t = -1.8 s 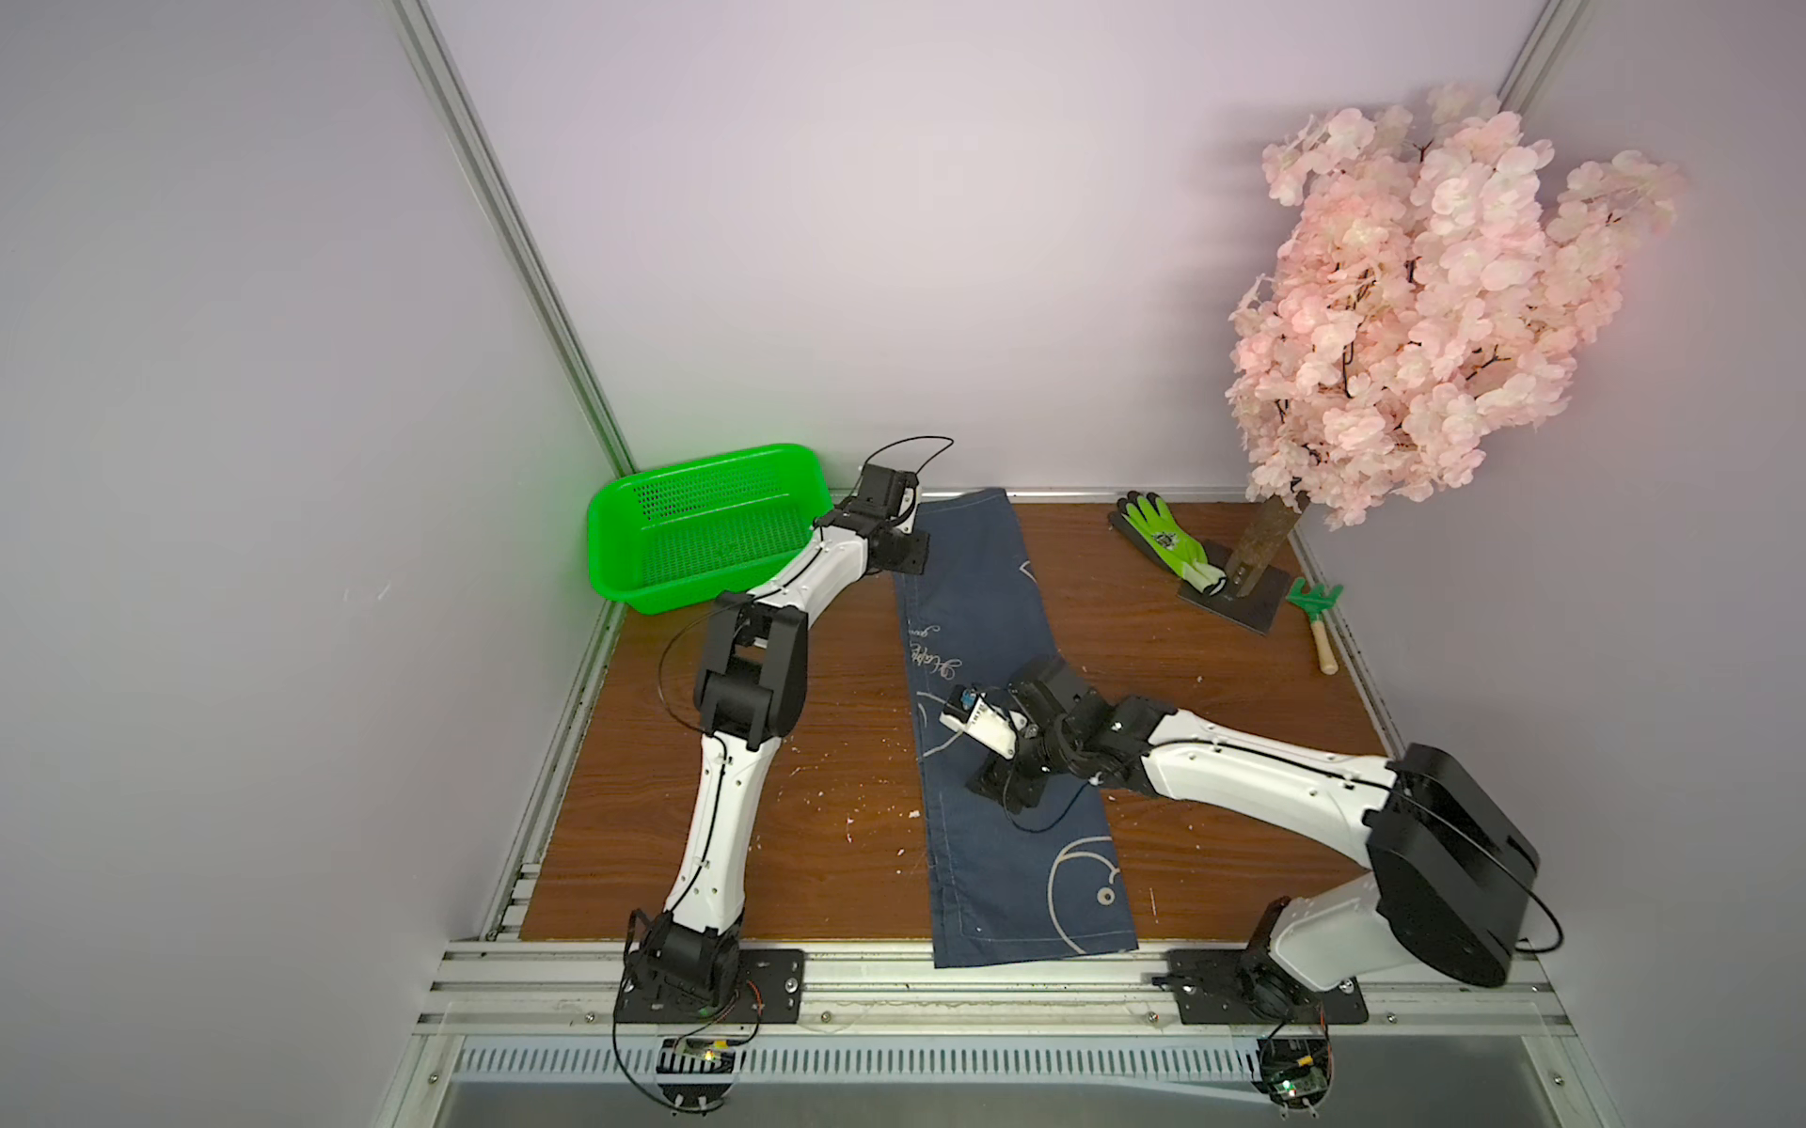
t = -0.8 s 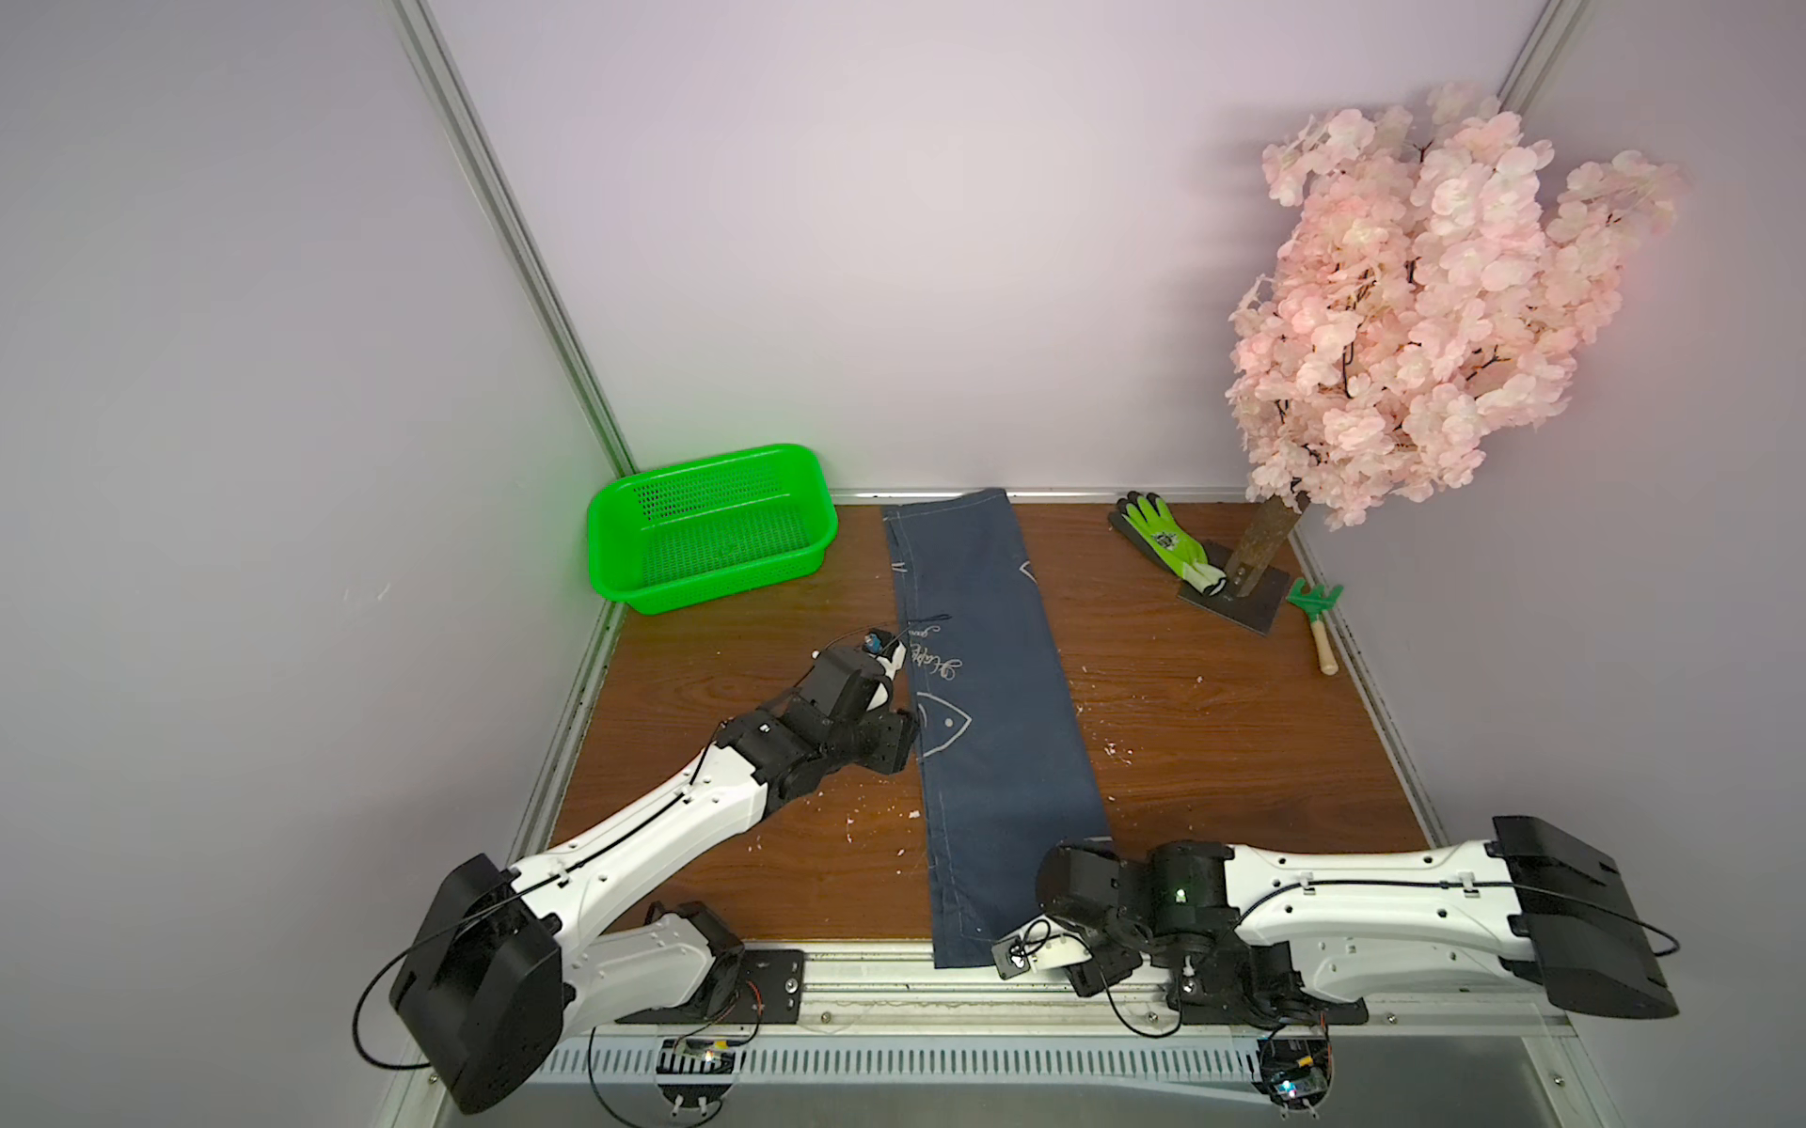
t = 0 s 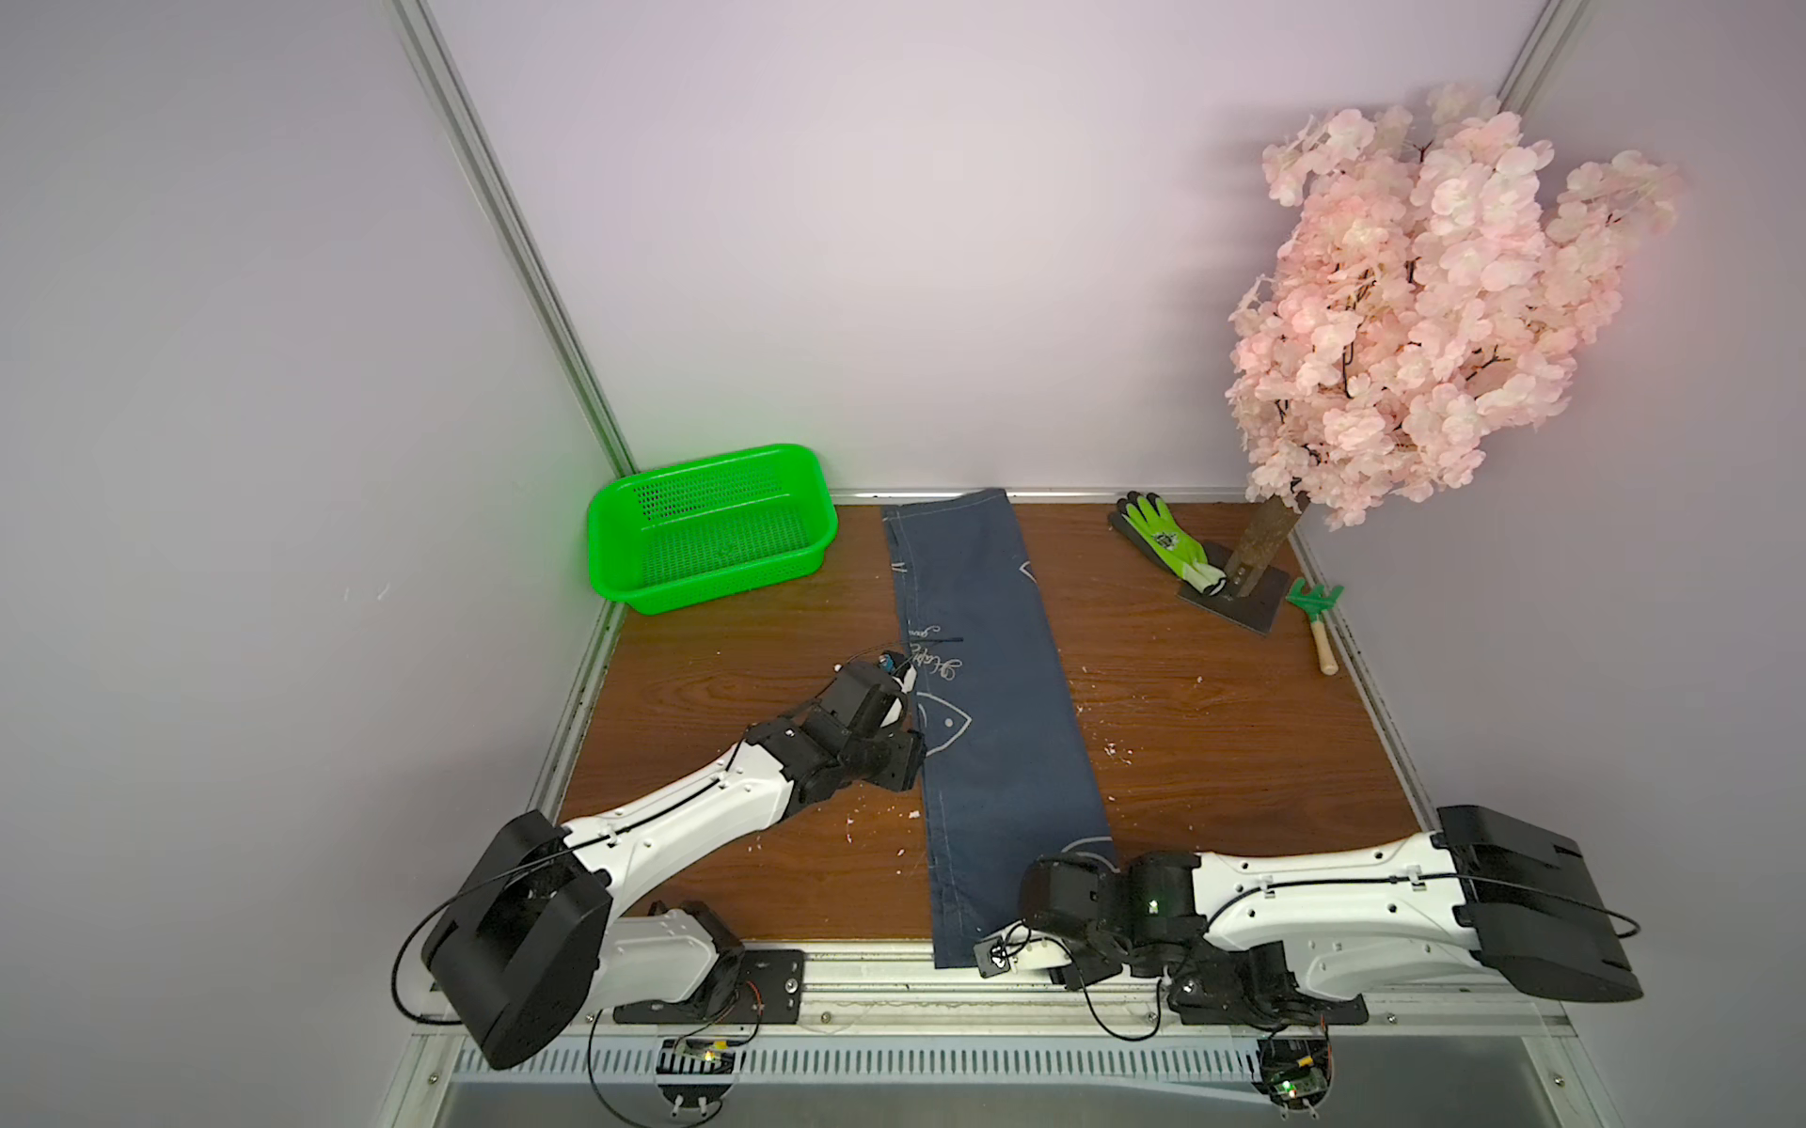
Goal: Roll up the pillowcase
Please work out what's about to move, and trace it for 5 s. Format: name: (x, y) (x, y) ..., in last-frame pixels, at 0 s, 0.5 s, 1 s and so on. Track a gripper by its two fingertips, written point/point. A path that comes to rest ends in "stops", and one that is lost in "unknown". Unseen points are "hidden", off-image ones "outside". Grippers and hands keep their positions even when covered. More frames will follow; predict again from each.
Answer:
navy blue pillowcase: (999, 739) (999, 742) (994, 721) (991, 695) stops
robot's left gripper: (891, 742)/(927, 752) (897, 735)/(933, 747) (891, 729)/(927, 742) (907, 749)/(939, 763) (915, 793)/(947, 805) (922, 821)/(954, 833) (923, 825)/(946, 834) (933, 819)/(943, 822) stops
robot's right gripper: (1047, 949)/(1035, 910) (1042, 923)/(1041, 920) (1031, 868)/(1031, 863) (1020, 821)/(1020, 812) (1016, 800)/(1019, 778) (1050, 777)/(1061, 735) (1094, 835)/(1100, 788) (1090, 795)/(1090, 792) (1094, 793)/(1095, 790) (1056, 823)/(1060, 763) (1031, 872)/(1025, 817)

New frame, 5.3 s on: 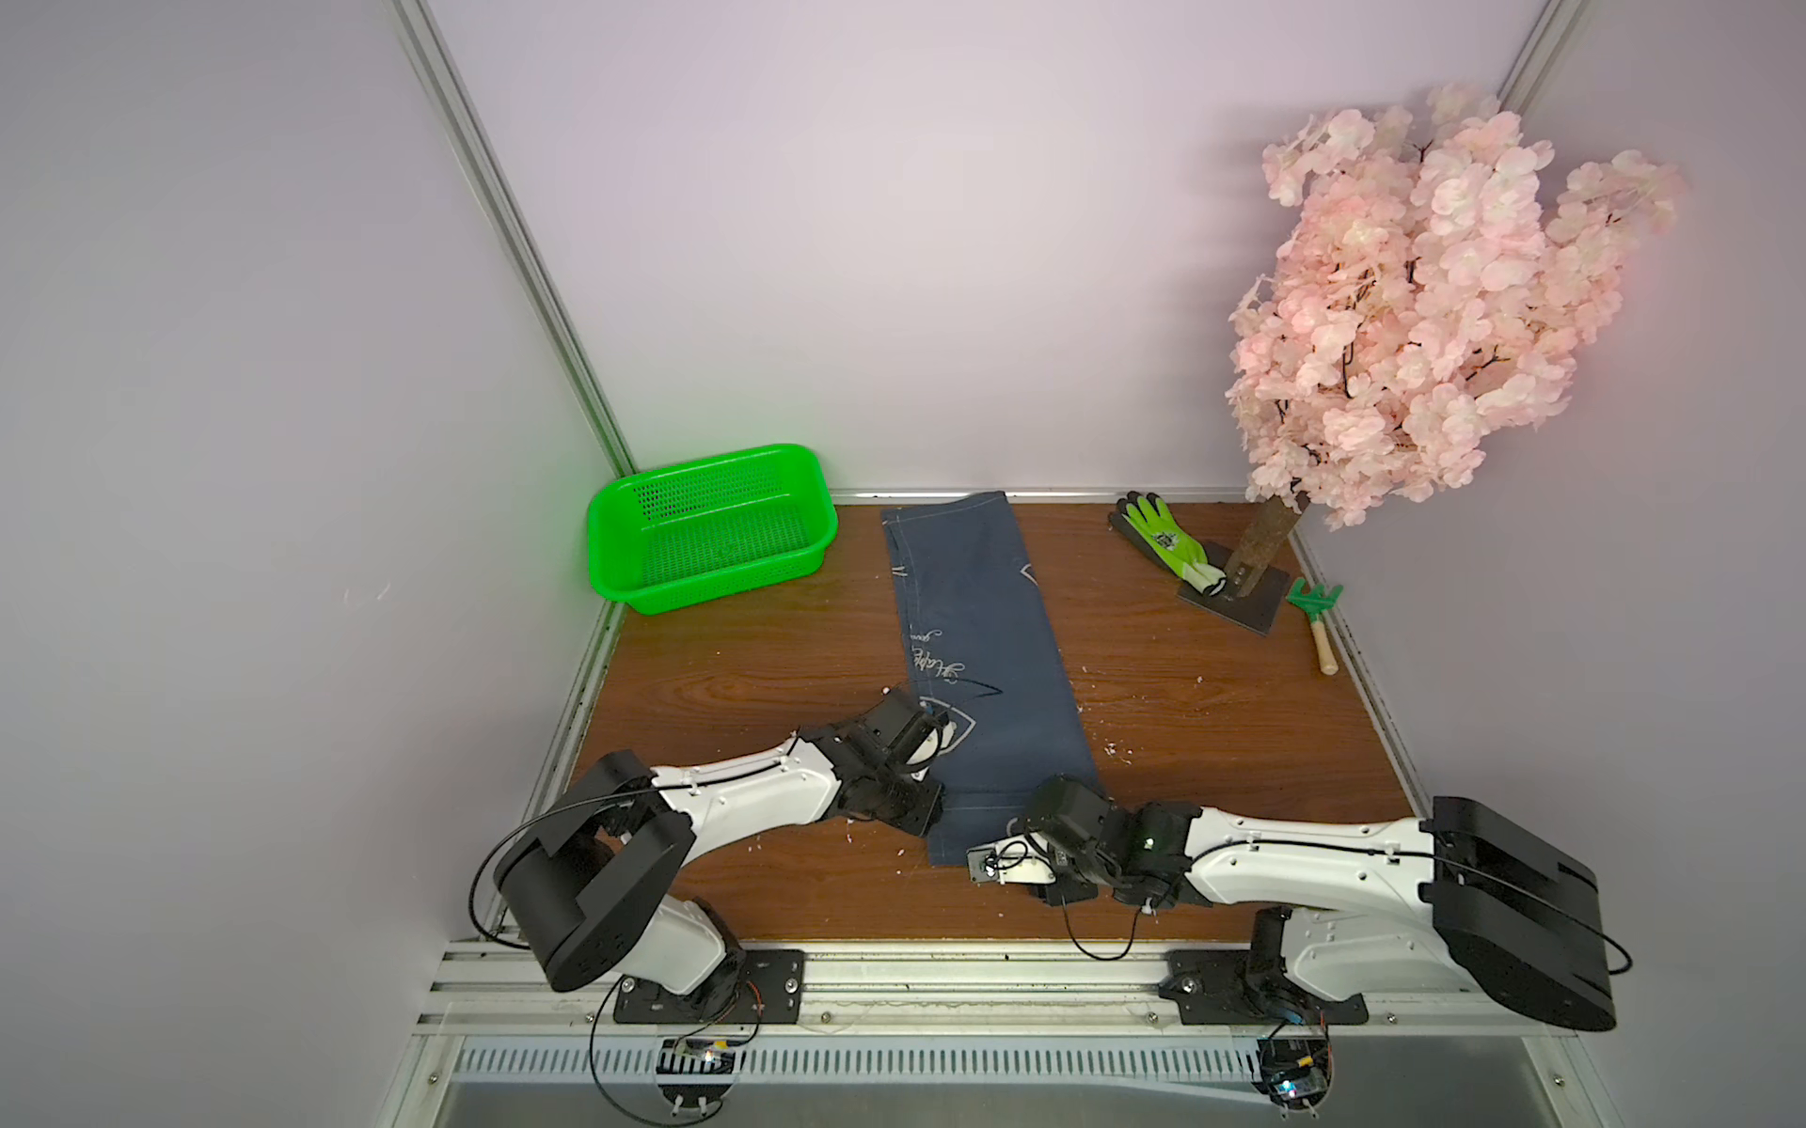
robot's left gripper: (928, 809)/(940, 813) (922, 770)/(952, 781) (897, 738)/(928, 749) (889, 725)/(919, 735) (879, 755)/(911, 760) (900, 777)/(927, 779) (899, 784)/(921, 787) (898, 780)/(918, 783) (900, 775)/(919, 778) (898, 772)/(917, 775) (892, 740)/(920, 744)
robot's right gripper: (1024, 868)/(1019, 832) (1008, 857)/(1008, 855) (990, 840)/(990, 836) (987, 787)/(987, 782) (986, 773)/(987, 762) (997, 760)/(1003, 734) (1058, 772)/(1063, 758) (1060, 774)/(1066, 757) (1007, 820)/(1009, 764) (997, 835)/(996, 791) (996, 815)/(996, 812)

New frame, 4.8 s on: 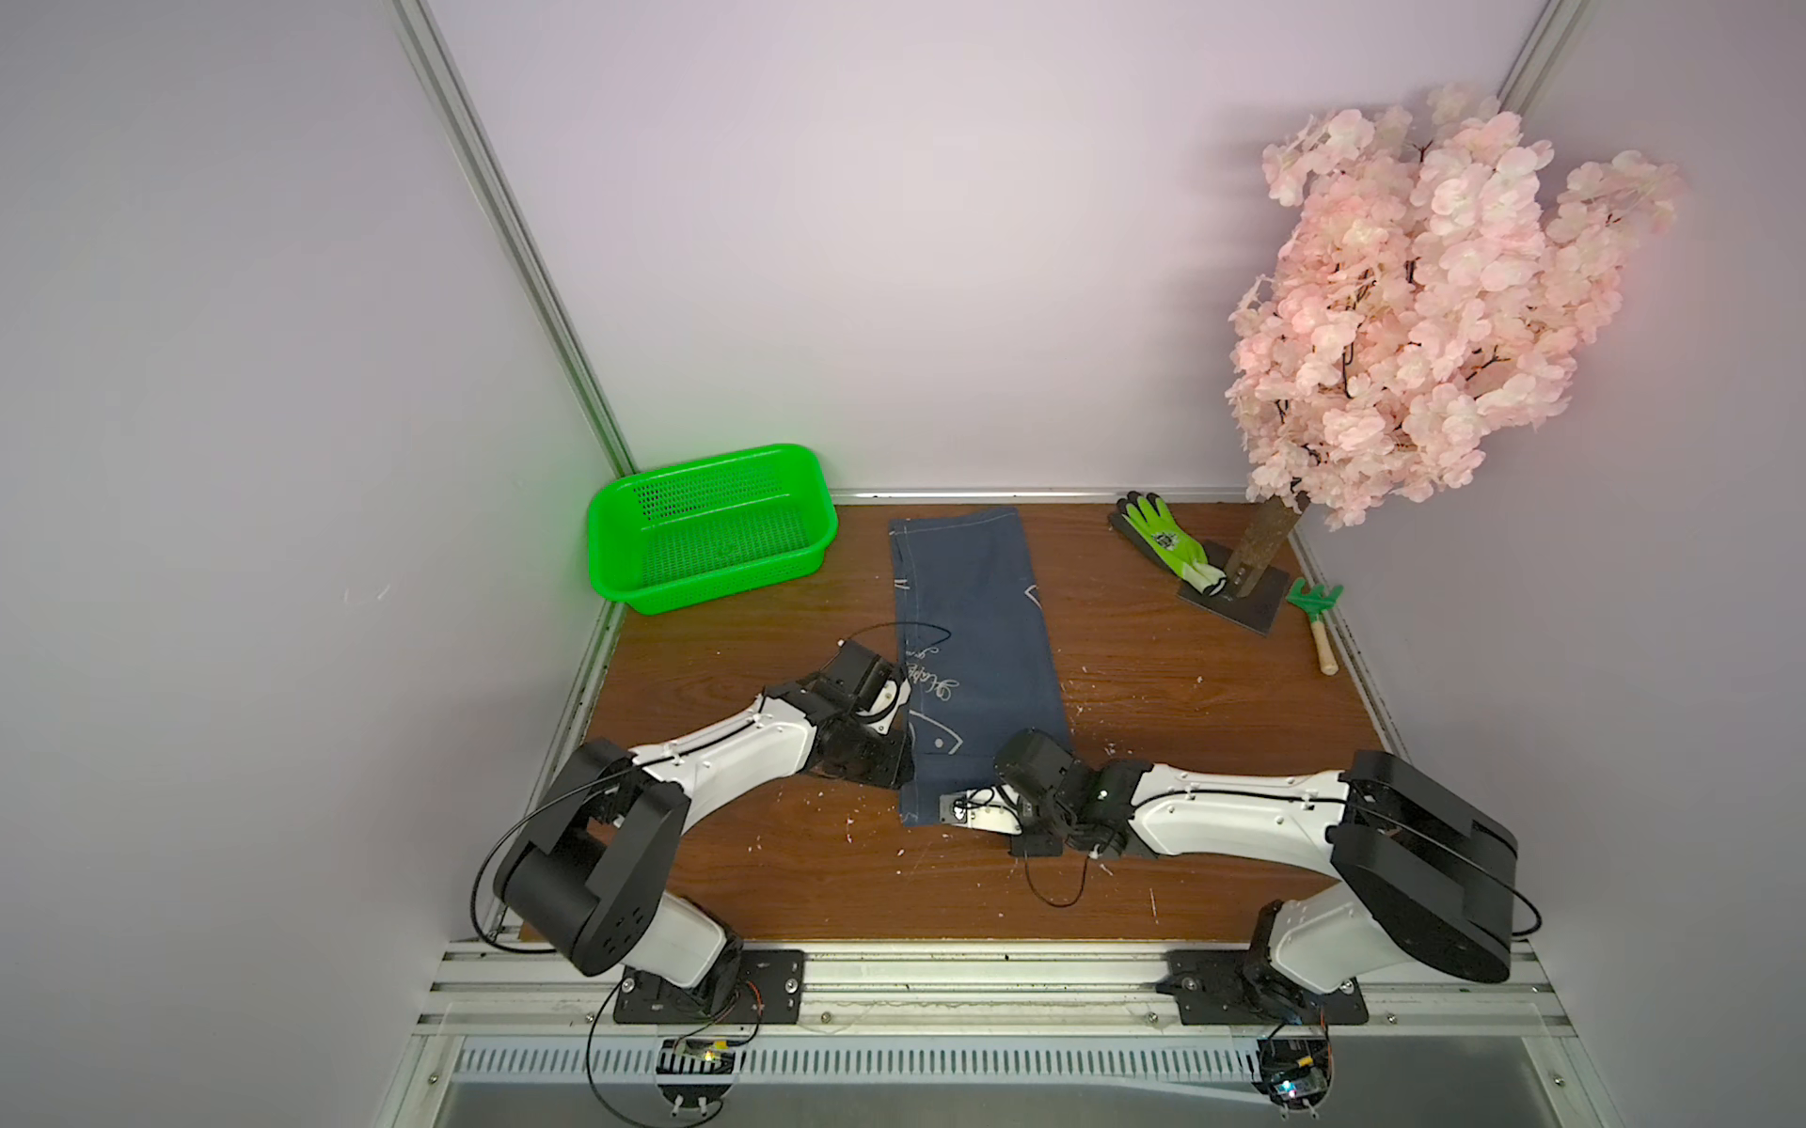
navy blue pillowcase: (974, 671) (970, 682) (968, 685) (968, 679) (968, 672) (968, 668) (969, 667) (970, 666) (967, 676) (960, 693) (954, 711)
robot's left gripper: (890, 769)/(914, 772) (895, 727)/(925, 733) (877, 714)/(909, 720) (866, 742)/(899, 746) (877, 752)/(906, 755) (880, 747)/(904, 748) (882, 739)/(902, 741) (886, 734)/(904, 737) (885, 736)/(904, 739) (875, 710)/(904, 712) (866, 710)/(897, 712)
robot's right gripper: (998, 813)/(998, 803) (981, 839)/(981, 836) (972, 772)/(973, 766) (971, 738)/(973, 725) (988, 724)/(996, 699) (1025, 753)/(1036, 728) (1034, 753)/(1042, 739) (983, 778)/(995, 724) (973, 798)/(976, 756) (975, 797)/(975, 793) (962, 789)/(962, 781)

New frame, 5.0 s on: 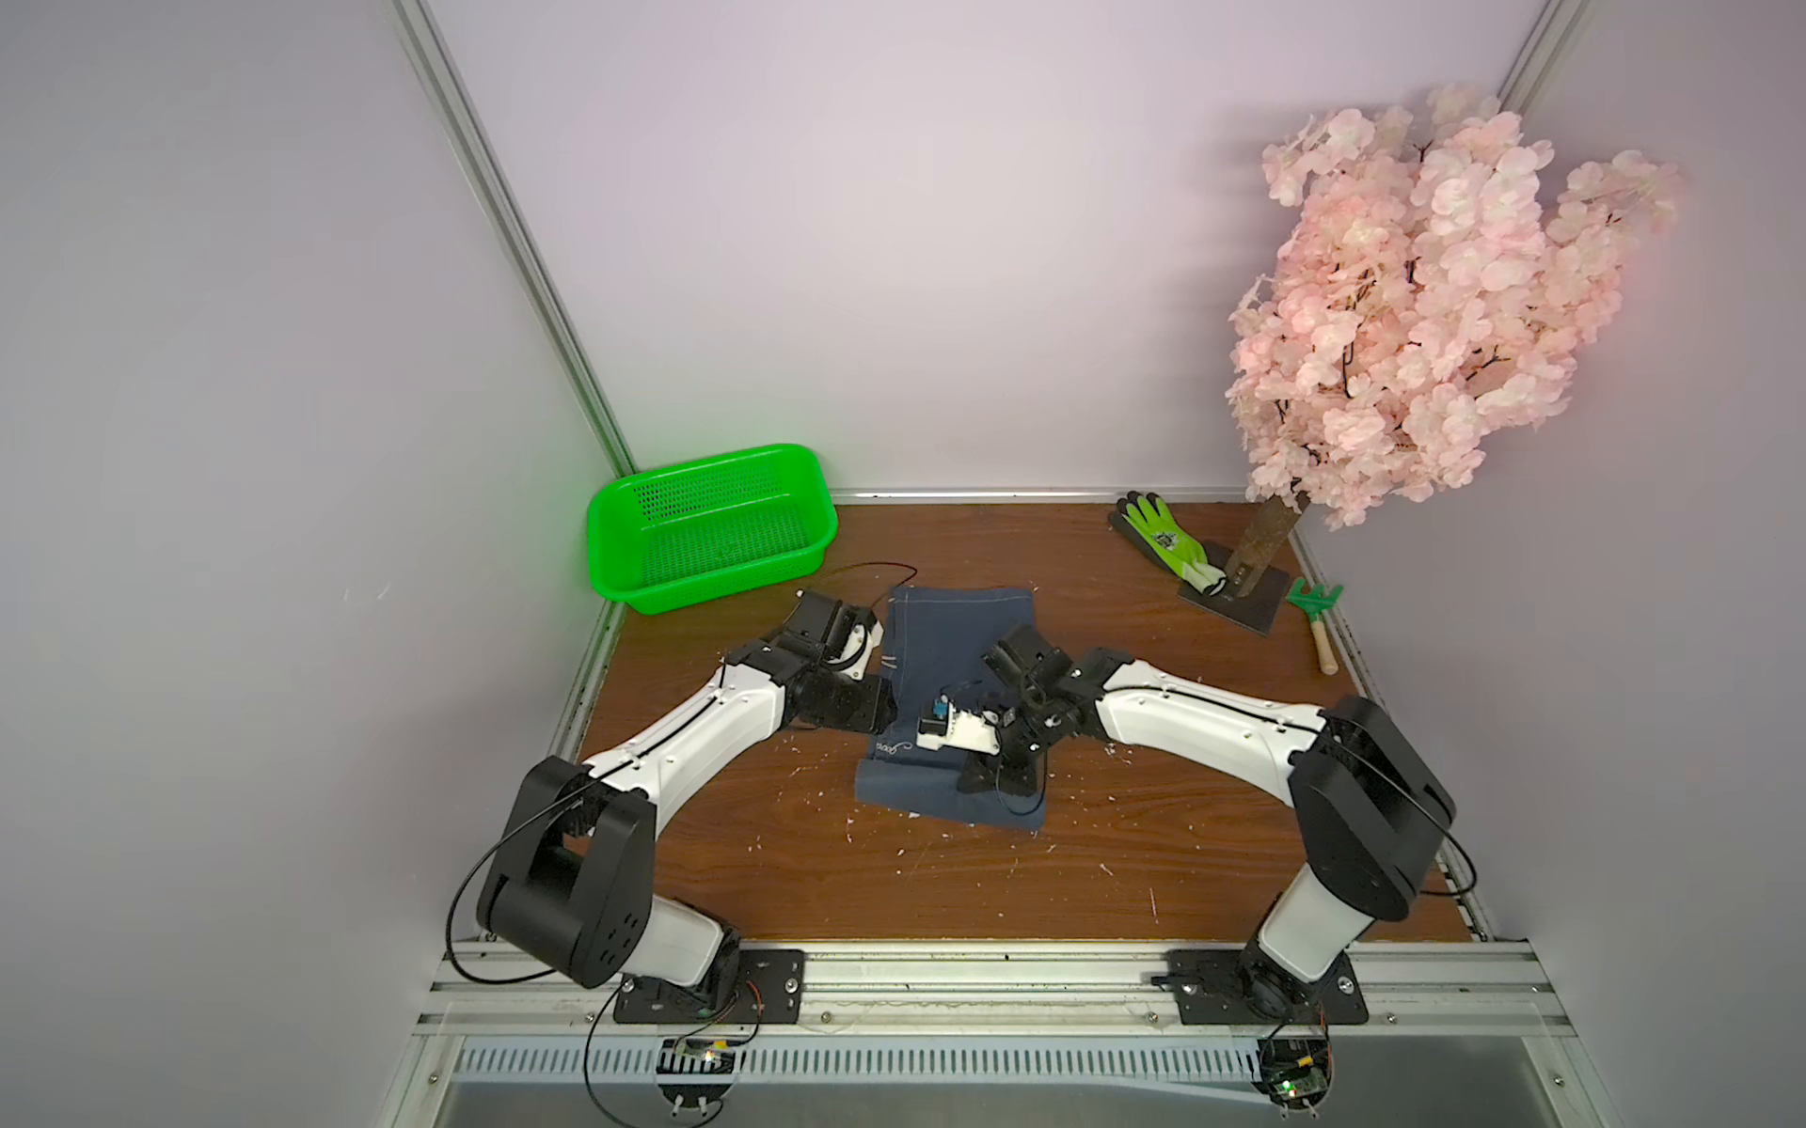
robot's left gripper: (866, 710)/(897, 712) (856, 706)/(888, 708) (864, 746)/(894, 746) (866, 748)/(893, 749) (867, 738)/(890, 739) (871, 735)/(893, 736) (873, 729)/(895, 729) (867, 723)/(894, 723) (847, 672)/(880, 675) (844, 695)/(876, 699) (855, 712)/(885, 715)
robot's right gripper: (962, 789)/(962, 781) (965, 757)/(967, 744) (968, 735)/(974, 716) (1005, 731)/(1016, 704) (1037, 744)/(1046, 727) (1023, 751)/(1035, 713) (971, 800)/(976, 746) (961, 763)/(961, 754) (955, 763)/(958, 754) (959, 735)/(966, 721) (966, 700)/(978, 682)

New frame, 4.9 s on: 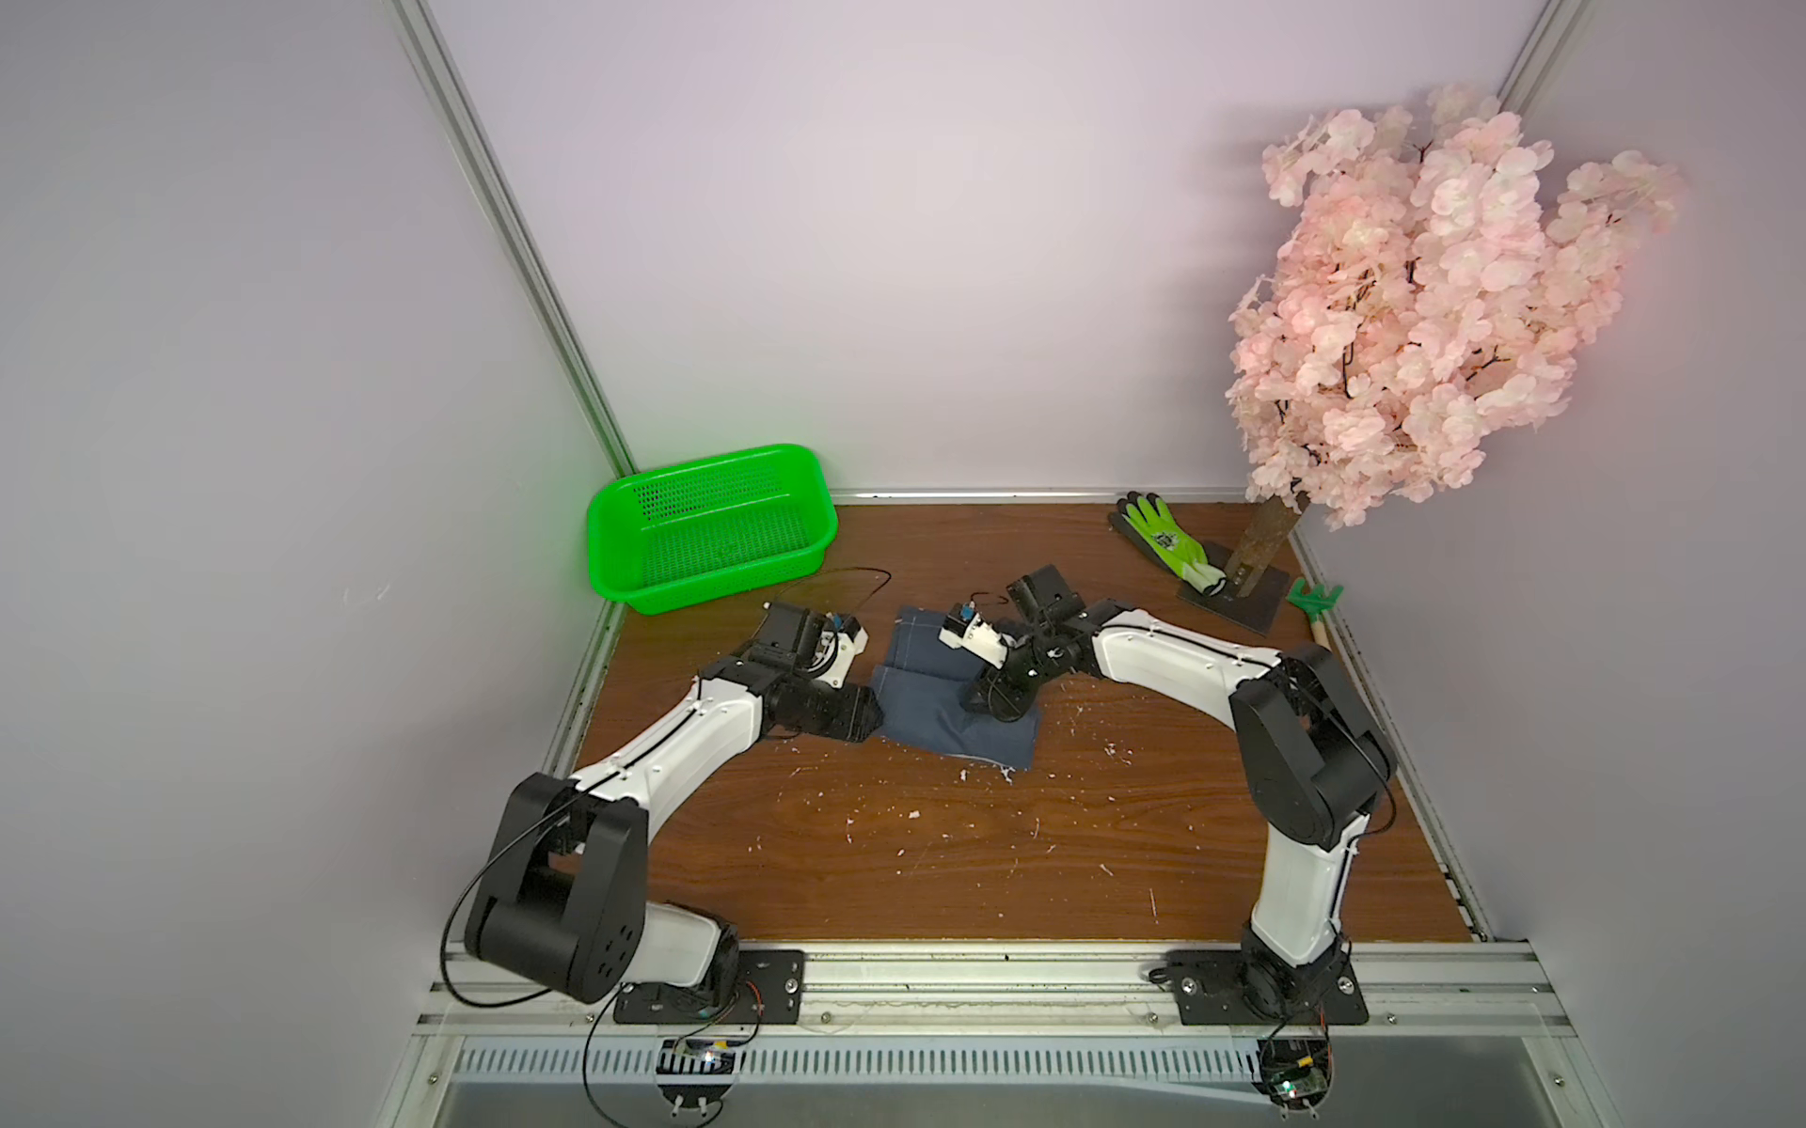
navy blue pillowcase: (957, 694) (959, 688) (957, 685) (953, 685) (951, 685) (951, 685) (951, 685) (949, 690) (939, 704) (906, 743) (897, 738)
robot's left gripper: (852, 713)/(883, 717) (863, 702)/(892, 705) (863, 709)/(887, 710) (859, 690)/(888, 691) (870, 680)/(896, 681) (875, 677)/(893, 678) (875, 678)/(892, 679) (872, 678)/(892, 680) (850, 640)/(882, 644) (815, 632)/(850, 635) (806, 661)/(842, 664)
robot's right gripper: (964, 705)/(976, 687) (976, 695)/(990, 675) (1006, 695)/(1021, 675) (1012, 708)/(1022, 695) (1012, 705)/(1023, 691) (990, 703)/(1008, 672) (943, 758)/(955, 709) (947, 737)/(952, 714) (935, 753)/(937, 749) (896, 791)/(899, 784) (901, 730)/(909, 716)

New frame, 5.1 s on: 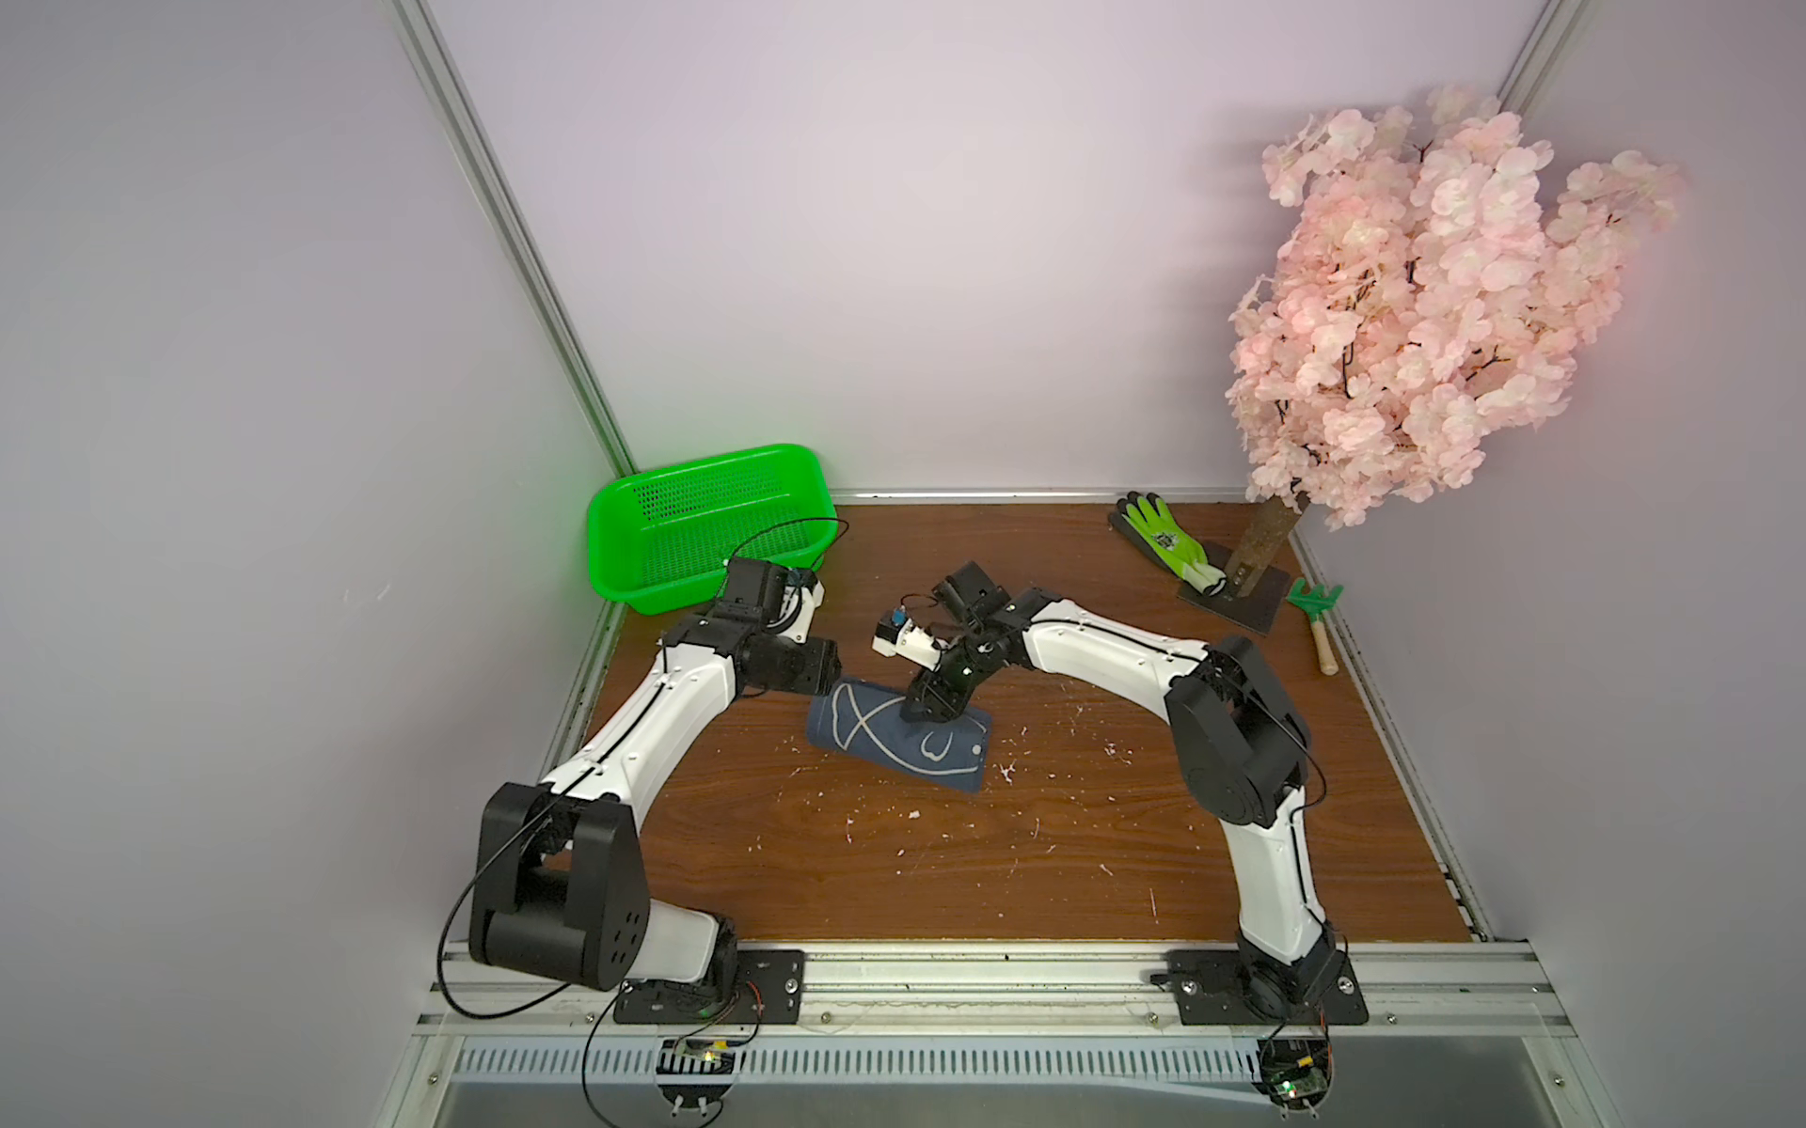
robot's left gripper: (804, 667)/(840, 669) (810, 694)/(845, 694) (820, 699)/(851, 698) (825, 695)/(852, 694) (826, 687)/(853, 686) (797, 659)/(839, 647) (853, 762)/(885, 727) (880, 744)/(897, 705) (906, 730)/(916, 701) (916, 724)/(919, 713) (911, 694)/(911, 692)
robot's right gripper: (904, 716)/(913, 702) (917, 706)/(928, 689) (930, 690)/(947, 667) (969, 727)/(983, 704) (973, 738)/(985, 718) (970, 739)/(983, 721) (968, 740)/(981, 722) (968, 739)/(981, 722) (969, 738)/(982, 721) (971, 736)/(983, 720) (990, 696)/(1014, 671)

